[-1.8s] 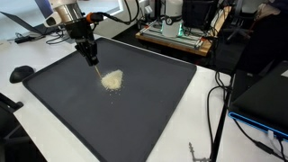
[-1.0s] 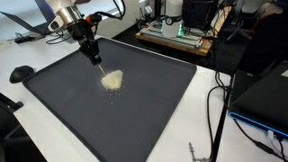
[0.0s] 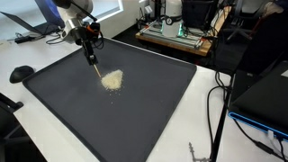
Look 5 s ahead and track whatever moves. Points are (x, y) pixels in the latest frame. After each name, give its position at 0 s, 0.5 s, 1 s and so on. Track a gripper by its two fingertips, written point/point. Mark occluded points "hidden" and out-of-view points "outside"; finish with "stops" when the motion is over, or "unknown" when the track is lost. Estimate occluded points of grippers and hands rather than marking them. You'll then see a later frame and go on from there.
thin wooden stick: (97, 70) (96, 71) (97, 71) (97, 66) (100, 59) (108, 53) (117, 53) (119, 54) stops
gripper: (96, 65)/(96, 64) (96, 65)/(95, 64) (97, 65)/(97, 65) (98, 61)/(98, 61) (100, 52)/(100, 52) (108, 47)/(108, 47) (116, 46)/(117, 47) (118, 48)/(120, 48) (118, 48)/(120, 49) (114, 45)/(116, 46) (122, 47)/(125, 48)

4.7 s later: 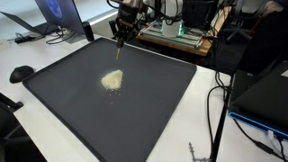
thin wooden stick: (118, 53) (121, 53) (125, 54) (129, 61) (132, 71) (133, 79) (133, 85) (128, 86) (124, 85) (122, 76) (120, 70)
gripper: (118, 46)/(121, 47) (123, 47)/(125, 48) (126, 48)/(129, 49) (132, 55)/(134, 56) (136, 67)/(138, 69) (139, 77)/(140, 77) (138, 83)/(140, 83) (132, 87)/(134, 87) (124, 80)/(127, 80) (120, 71)/(123, 71) (118, 61)/(121, 61)

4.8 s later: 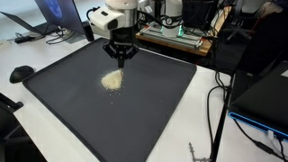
thin wooden stick: (121, 72) (119, 67) (116, 63) (115, 60) (116, 64) (116, 66) (115, 67) (115, 69) stops
gripper: (119, 65)/(122, 65) (117, 55)/(119, 56) (113, 52)/(115, 52) (113, 52)/(115, 53) (115, 58)/(117, 59) (115, 62)/(117, 62) (114, 63)/(116, 64) (113, 64)/(115, 65) stops

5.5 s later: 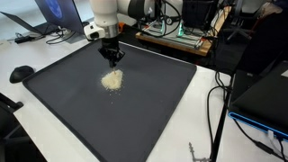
thin wooden stick: (114, 70) (113, 67) (114, 64) (119, 62) (124, 64) (129, 66) (131, 73) (131, 80) (130, 78) (126, 79) (120, 76)
gripper: (112, 65)/(114, 66) (110, 62)/(112, 62) (114, 58)/(116, 58) (122, 56)/(124, 57) (124, 57)/(126, 58) (131, 62)/(134, 63) (135, 70)/(137, 71) (134, 79)/(136, 79) (133, 78)/(135, 78) (130, 78)/(132, 78) (117, 70)/(120, 70)

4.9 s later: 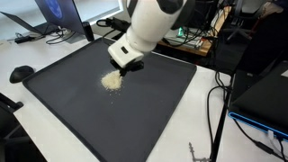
thin wooden stick: (122, 77) (116, 73) (111, 69) (110, 65) (109, 62) (110, 63) (108, 63) (107, 63) (106, 63) stops
gripper: (121, 72)/(123, 73) (111, 66)/(113, 66) (108, 63)/(110, 63) (109, 59)/(110, 59) (109, 56)/(109, 56) (109, 56)/(110, 56) (110, 56)/(110, 56) (108, 57)/(107, 56) (106, 58)/(105, 58) (107, 60)/(106, 60) (107, 60)/(106, 59)

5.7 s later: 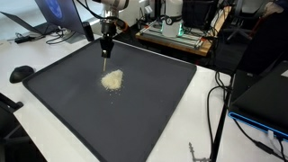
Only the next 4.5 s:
thin wooden stick: (105, 63) (103, 59) (102, 55) (102, 52) (105, 54) (108, 57) (108, 62) (110, 69) (110, 73) (111, 75)
gripper: (107, 58)/(106, 58) (103, 53)/(103, 53) (102, 49)/(102, 49) (100, 46)/(101, 46) (103, 47)/(104, 48) (106, 50)/(107, 50) (106, 55)/(108, 55) (107, 63)/(109, 64) (109, 69)/(110, 70) (108, 69)/(110, 70)

